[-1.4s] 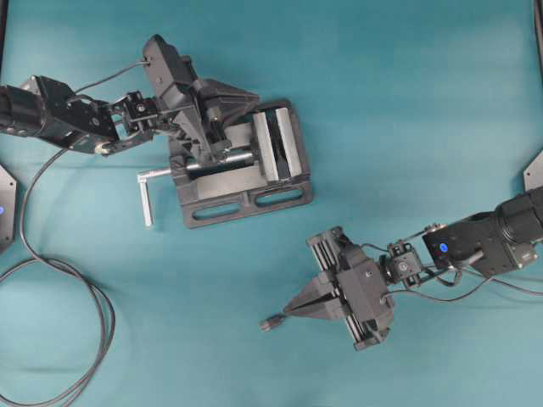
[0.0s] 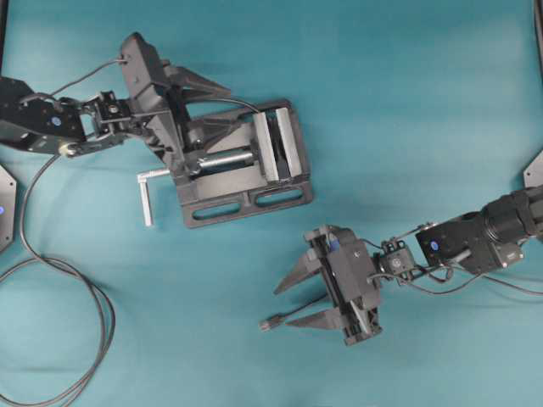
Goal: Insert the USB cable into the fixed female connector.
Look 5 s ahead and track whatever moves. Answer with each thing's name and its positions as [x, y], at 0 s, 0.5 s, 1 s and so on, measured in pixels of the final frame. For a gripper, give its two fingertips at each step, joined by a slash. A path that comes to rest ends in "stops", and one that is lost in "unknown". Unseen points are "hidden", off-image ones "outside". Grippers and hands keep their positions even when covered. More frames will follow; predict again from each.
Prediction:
black USB cable plug: [271, 322] [271, 322] [271, 322] [271, 322] [271, 320] [270, 316] [270, 302] [278, 271] [279, 246] [280, 235] [291, 223]
robot's left gripper: [227, 88]/[244, 128] [224, 89]/[241, 129] [224, 89]/[241, 129] [226, 95]/[243, 135] [226, 95]/[243, 135] [226, 95]/[243, 135] [225, 95]/[241, 135] [225, 95]/[241, 135] [214, 92]/[231, 132] [175, 106]/[191, 152] [130, 136]/[135, 195]
robot's right gripper: [290, 329]/[276, 290] [279, 335]/[266, 299] [283, 342]/[270, 307] [281, 334]/[269, 303] [281, 323]/[274, 309] [278, 323]/[271, 309] [274, 303]/[271, 288] [284, 282]/[286, 267] [282, 250]/[290, 236] [276, 245]/[287, 233] [294, 226]/[308, 218]

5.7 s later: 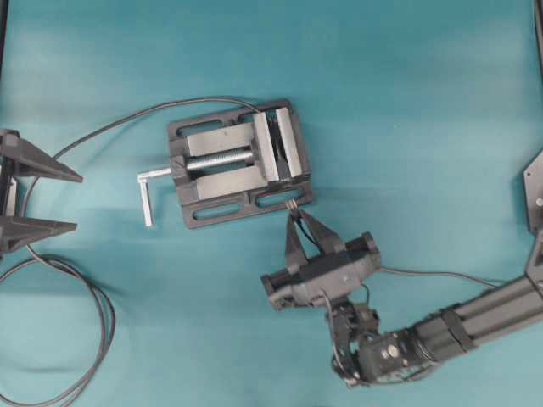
black USB cable plug: [294, 212] [291, 200] [290, 193] [289, 190] [288, 187] [287, 185] [286, 182] [285, 178] [284, 173] stops
robot's right gripper: [291, 217]/[306, 211] [287, 206]/[302, 201] [288, 201]/[303, 197] [287, 199]/[303, 195] [286, 198]/[301, 193] [287, 194]/[302, 190] [286, 192]/[301, 188] [285, 188]/[301, 185] [279, 180]/[295, 178] stops

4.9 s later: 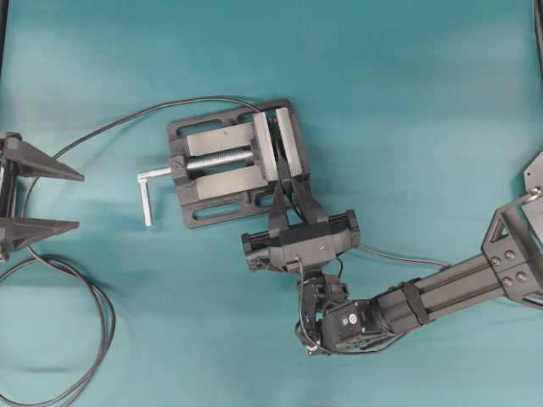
robot's left gripper: [80, 171]/[72, 232] [80, 171]/[72, 232] [80, 171]/[72, 232] [80, 168]/[73, 228] [80, 167]/[73, 228] [79, 165]/[74, 226] [79, 163]/[75, 223] stops
robot's right gripper: [279, 179]/[294, 176] [277, 180]/[293, 177] [279, 180]/[294, 177] [273, 181]/[301, 174] [272, 180]/[300, 174] [273, 182]/[301, 176] [277, 191]/[305, 185] [279, 203]/[308, 196] [277, 207]/[321, 195] [277, 222]/[322, 199] [296, 232]/[332, 199]

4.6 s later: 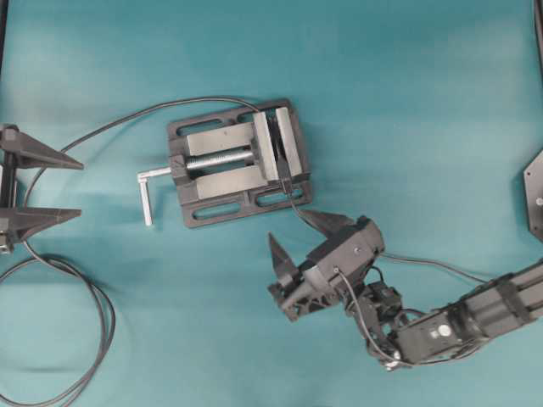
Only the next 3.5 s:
robot's right gripper: [268, 235]/[309, 206] [312, 218]/[348, 186] [330, 203]/[356, 166] [391, 158]/[413, 118] [433, 146]/[451, 103] [439, 155]/[454, 114] [449, 195]/[449, 149] [462, 239]/[450, 187]

